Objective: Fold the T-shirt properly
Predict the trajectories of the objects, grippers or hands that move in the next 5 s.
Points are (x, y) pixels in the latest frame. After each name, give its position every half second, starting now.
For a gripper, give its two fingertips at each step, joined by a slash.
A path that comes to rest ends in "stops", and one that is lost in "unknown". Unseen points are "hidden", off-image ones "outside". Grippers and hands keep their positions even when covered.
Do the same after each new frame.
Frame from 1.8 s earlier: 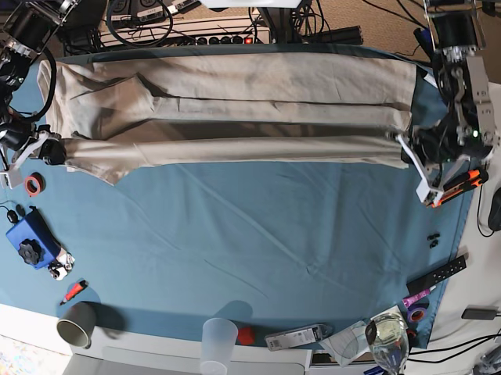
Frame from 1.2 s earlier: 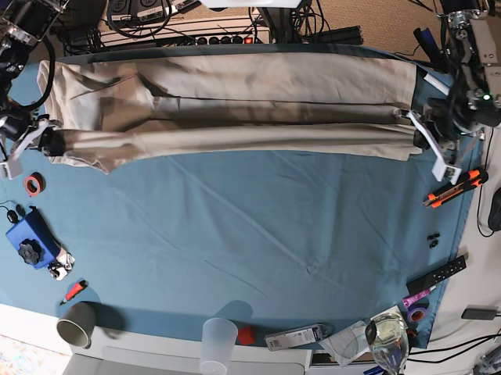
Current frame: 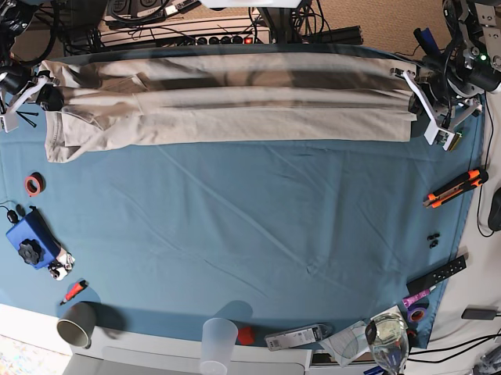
beige T-shirt: (223, 101) (222, 99) (220, 99) (219, 99) (196, 101) (174, 102) (163, 104) (160, 104) stops
robot's left gripper: (412, 113)/(411, 112) (420, 113)/(401, 107) (406, 106)/(389, 105) (383, 99)/(370, 97) (383, 122)/(380, 121) (286, 98)/(282, 96) (205, 110)/(201, 108) (182, 110)/(179, 107) (166, 109)/(153, 90) (183, 105)/(171, 90) (206, 92)/(204, 90)

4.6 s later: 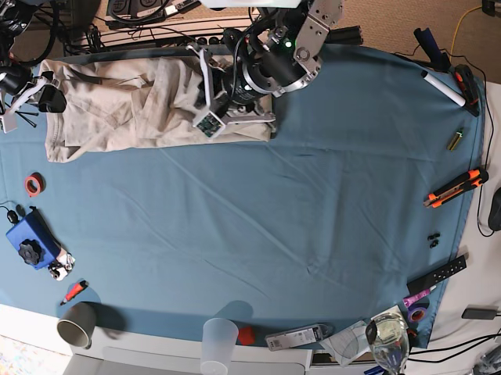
beige T-shirt: (157, 103) (157, 103) (157, 103) (157, 103) (157, 103) (157, 103) (157, 103) (157, 103) (157, 103) (156, 105) (143, 116)
robot's left gripper: (197, 109)/(190, 103) (204, 79)/(202, 77) (206, 72)/(206, 71) (214, 77)/(214, 77) (237, 138)/(236, 138) (307, 153)/(306, 153) stops
robot's right gripper: (66, 101)/(57, 101) (66, 101)/(57, 102) (66, 102)/(57, 102) (66, 102)/(57, 102) (65, 108)/(56, 109) (51, 119)/(41, 119) (55, 119)/(40, 118) (56, 112)/(46, 107) (67, 119)/(62, 113) (85, 114)/(77, 109) (91, 113)/(90, 112)

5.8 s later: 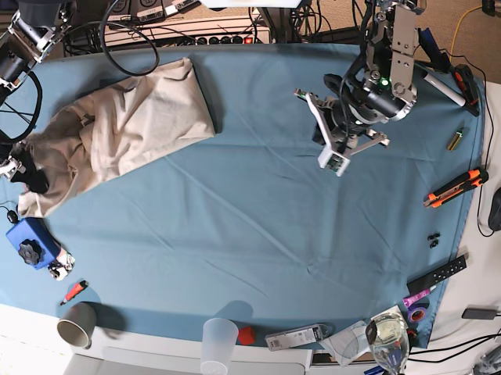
beige T-shirt: (122, 133) (133, 129) (144, 125) (155, 120) (162, 116) (162, 114) (161, 111) stops
robot's left gripper: (313, 142)/(312, 142) (358, 142)/(357, 142) (359, 131)/(358, 130) (359, 127)/(358, 127) (368, 127)/(367, 127) (365, 119)/(365, 118) (360, 120)/(359, 119) (355, 118)/(354, 118) (355, 117)/(354, 116) (394, 117)/(393, 117) (417, 82)/(416, 82)
robot's right gripper: (49, 181)/(48, 180) (92, 176)/(91, 176) (118, 143)/(116, 144) (172, 117)/(170, 119) (177, 118)/(171, 125) (124, 133)/(116, 137) (162, 105)/(155, 108) (158, 147)/(150, 151) (147, 147)/(139, 151) (101, 112)/(101, 113) (117, 61)/(117, 61)

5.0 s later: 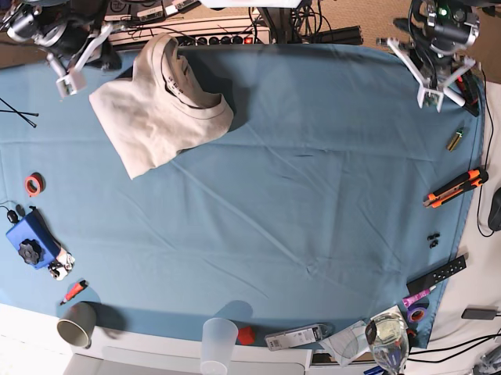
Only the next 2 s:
robot's left gripper: (417, 82)/(416, 82) (415, 38)/(414, 37) (408, 1)/(408, 1) outside outside
robot's right gripper: (117, 61)/(117, 61) (124, 1)/(124, 1) outside outside outside

